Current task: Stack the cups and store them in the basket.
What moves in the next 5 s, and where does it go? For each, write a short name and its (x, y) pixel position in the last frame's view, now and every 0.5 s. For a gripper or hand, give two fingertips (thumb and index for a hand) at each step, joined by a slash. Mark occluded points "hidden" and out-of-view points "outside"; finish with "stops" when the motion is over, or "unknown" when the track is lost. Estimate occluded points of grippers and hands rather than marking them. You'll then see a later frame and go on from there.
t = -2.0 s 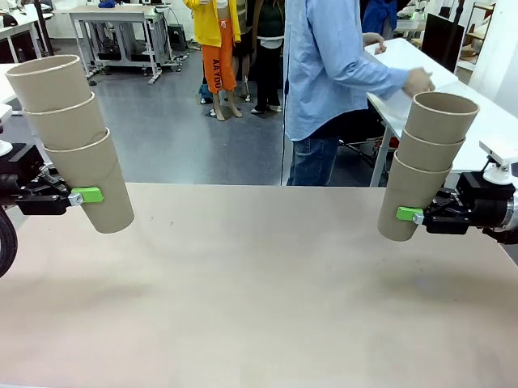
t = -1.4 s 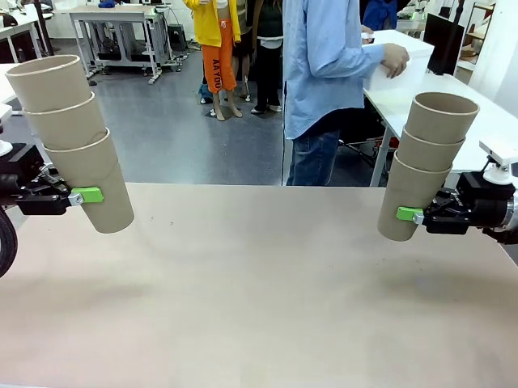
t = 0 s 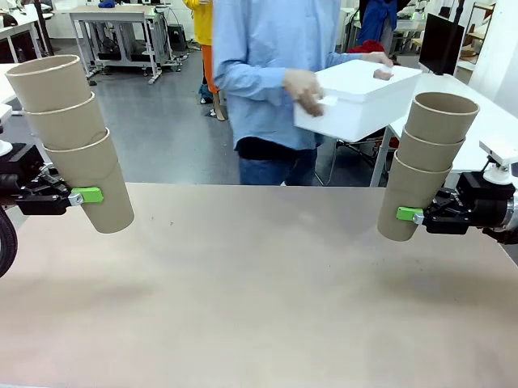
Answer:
stack of beige cups: (423, 163) (423, 163) (423, 163) (423, 163) (423, 163) (423, 163) (423, 163) (423, 163) (423, 163) (423, 163) (434, 149)
white plastic basket: (357, 99) (303, 123) (275, 139) (261, 183) (259, 224) (262, 221) (263, 218) (261, 218) stops
hand on the left: (322, 95)/(321, 112) (237, 105)/(236, 132) (205, 118)/(192, 126) (185, 147)/(170, 152) (181, 162)/(156, 181) (182, 160)/(155, 182) (182, 158)/(154, 182) (179, 157)/(154, 181) (176, 151)/(157, 178) (178, 136)/(165, 168) (181, 131)/(169, 164)
hand on the right: (380, 61)/(392, 65) (356, 87)/(365, 86) (344, 109)/(355, 118) (341, 143)/(354, 158) (354, 171)/(366, 188) (355, 164)/(367, 182) (356, 159)/(368, 178) (356, 164)/(367, 183) (357, 178)/(367, 195) (353, 200)/(362, 213) (350, 209)/(357, 221)

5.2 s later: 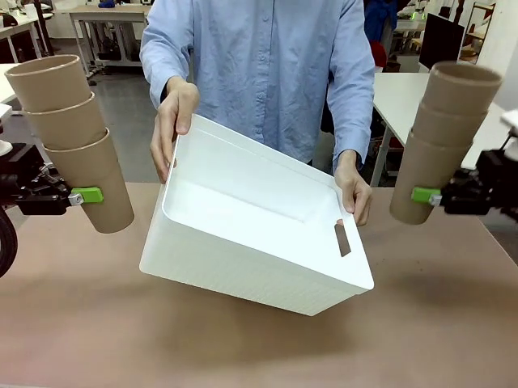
stack of beige cups: (441, 139) (402, 113) (308, 171) (291, 196) (278, 209) (265, 223) (255, 239) (258, 261) (268, 261) (281, 255) (288, 244)
white plastic basket: (257, 218) (258, 216) (258, 214) (258, 215) (257, 216) (256, 217) (255, 218) (251, 222) (257, 220) (265, 216) (275, 210)
hand on the left: (182, 132)/(169, 164) (185, 129)/(172, 161) (186, 127)/(174, 158) (188, 129)/(176, 160) (187, 131)/(175, 162) (187, 133)/(174, 164) (185, 136)/(173, 166) (179, 145)/(168, 174) (177, 146)/(166, 174) stops
hand on the right: (350, 210)/(357, 222) (351, 210)/(359, 221) (350, 207)/(359, 220) (350, 209)/(360, 222) (350, 210)/(359, 224) (349, 212)/(358, 226) (348, 214)/(357, 227) (345, 216)/(352, 229) (353, 204)/(360, 218) (363, 189)/(372, 204) (373, 163)/(384, 178)
robot's right gripper: (399, 173)/(408, 194) (384, 156)/(388, 176) (323, 201)/(317, 227) (312, 220)/(304, 246) (301, 221)/(295, 250) (282, 234)/(276, 262) (278, 244)/(272, 275) (287, 215)/(279, 248) (370, 150)/(369, 179) (444, 146)/(454, 169) (451, 150)/(464, 174)

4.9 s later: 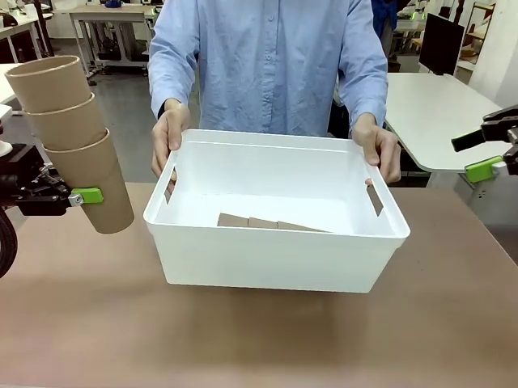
stack of beige cups: (77, 140) (77, 140) (77, 140) (77, 140) (77, 140) (82, 126) (117, 75) (178, 73) (237, 112) (264, 144) (277, 167)
stack of beige cups: (287, 243) (288, 245) (284, 242) (296, 238) (261, 251) (258, 255) (256, 256) (255, 256) (255, 256) (257, 255) (259, 254)
white plastic basket: (275, 210) (275, 212) (272, 209) (279, 205) (286, 207) (281, 210) (279, 211) (278, 211) (278, 211) (280, 210) (283, 210)
hand on the left: (174, 148)/(164, 171) (176, 151)/(166, 174) (170, 154)/(161, 175) (168, 175)/(164, 194) (173, 184)/(171, 205) (170, 187)/(167, 206) (169, 187)/(166, 206) (168, 188)/(165, 205) (169, 187)/(165, 205) (170, 186)/(167, 205) (173, 184)/(169, 204)
hand on the right: (373, 162)/(384, 178) (372, 164)/(384, 180) (370, 156)/(381, 173) (363, 129)/(378, 149) (366, 124)/(380, 146) (364, 129)/(378, 151) (362, 130)/(376, 153) (363, 132)/(376, 154) (363, 131)/(377, 153) (365, 130)/(379, 152) (368, 130)/(382, 151)
robot's left gripper: (103, 194)/(119, 167) (103, 194)/(119, 167) (103, 194)/(119, 167) (103, 194)/(119, 167) (103, 194)/(119, 167) (99, 181)/(116, 156) (113, 112)/(125, 92) (181, 135)/(183, 113) (223, 163)/(222, 139) (247, 188)/(245, 161) (256, 210)/(256, 183)

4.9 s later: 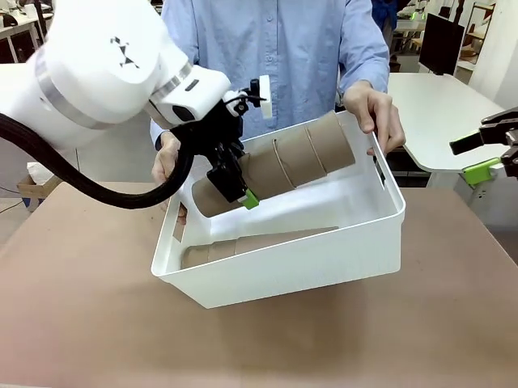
stack of beige cups: (276, 165) (283, 176) (290, 188) (285, 199) (270, 209) (265, 210) (260, 206) (254, 203) (251, 201) (251, 191) (250, 168)
stack of beige cups: (259, 255) (261, 253) (263, 252) (264, 251) (261, 251) (255, 247) (250, 241) (242, 234) (238, 229) (240, 220) hidden
white plastic basket: (282, 210) (284, 209) (286, 207) (288, 206) (285, 207) (282, 207) (280, 205) (274, 203) (272, 201) (272, 193) (268, 168)
hand on the left: (172, 184)/(168, 205) (175, 184)/(171, 204) (179, 184)/(174, 204) (181, 184)/(176, 203) (179, 184)/(175, 202) (177, 174)/(172, 194) (176, 161)/(169, 181) (174, 150)/(166, 170) (172, 143)/(163, 163) (173, 137)/(164, 156) (180, 115)/(171, 132)
hand on the right: (367, 130)/(382, 151) (368, 129)/(383, 150) (369, 128)/(383, 149) (370, 128)/(384, 149) (367, 130)/(381, 150) (368, 134)/(382, 153) (372, 140)/(385, 156) (369, 144)/(383, 161) (369, 146)/(382, 162) (367, 134)/(380, 151) (357, 117)/(369, 130)
robot's left gripper: (255, 206)/(255, 179) (262, 215)/(262, 189) (271, 224)/(272, 197) (275, 223)/(275, 192) (260, 182)/(260, 153) (177, 145)/(185, 123) (62, 122)/(83, 96) (60, 147)/(82, 119) stops

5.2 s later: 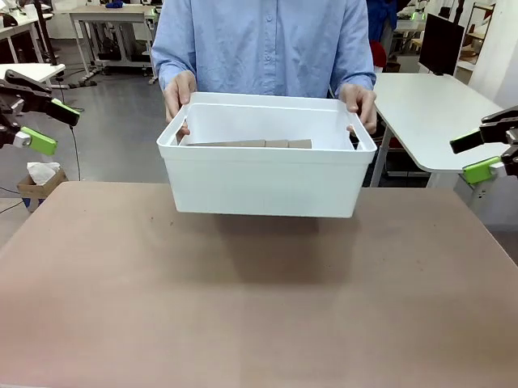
stack of beige cups: (250, 156) (245, 147) (247, 136) (267, 128) (301, 111) (350, 90) (383, 75) (397, 77) hidden hidden hidden
stack of beige cups: hidden hidden hidden hidden hidden hidden (399, 83) (427, 84) (451, 90) (465, 101) (465, 103)
white plastic basket: (265, 154) (260, 146) (261, 139) (283, 130) (317, 114) (367, 92) (396, 77) (416, 78) (436, 85) (448, 97) (451, 99)
hand on the left: (185, 103)/(176, 118) (189, 104)/(181, 117) (192, 101)/(186, 115) (208, 97)/(212, 118) (251, 88)/(262, 109) (329, 76)/(342, 93) (383, 67)/(393, 81) (417, 68)/(425, 81) (446, 78)/(452, 88) (461, 90)/(466, 101) (429, 108)/(429, 117)
hand on the right: (352, 110)/(363, 122) (332, 108)/(342, 119) (325, 101)/(334, 111) (329, 89)/(339, 95) (346, 73)/(356, 75) (376, 54)/(386, 56) (382, 43)/(390, 44) (385, 48)/(393, 49) (403, 57)/(412, 58) (419, 67)/(427, 69) outside

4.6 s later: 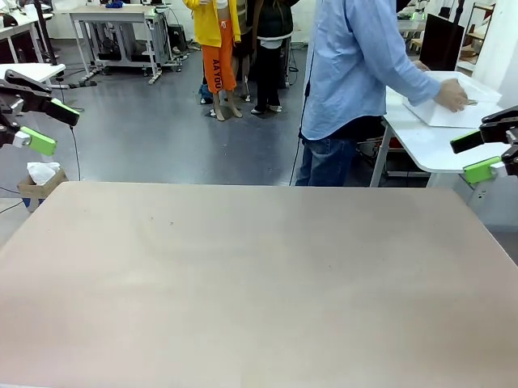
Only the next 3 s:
hand on the left: (465, 93)/(469, 103) (420, 112)/(420, 121) (376, 131)/(370, 138) (346, 146)/(338, 152) (334, 149)/(327, 155) (332, 149)/(326, 156) (332, 153)/(327, 159)

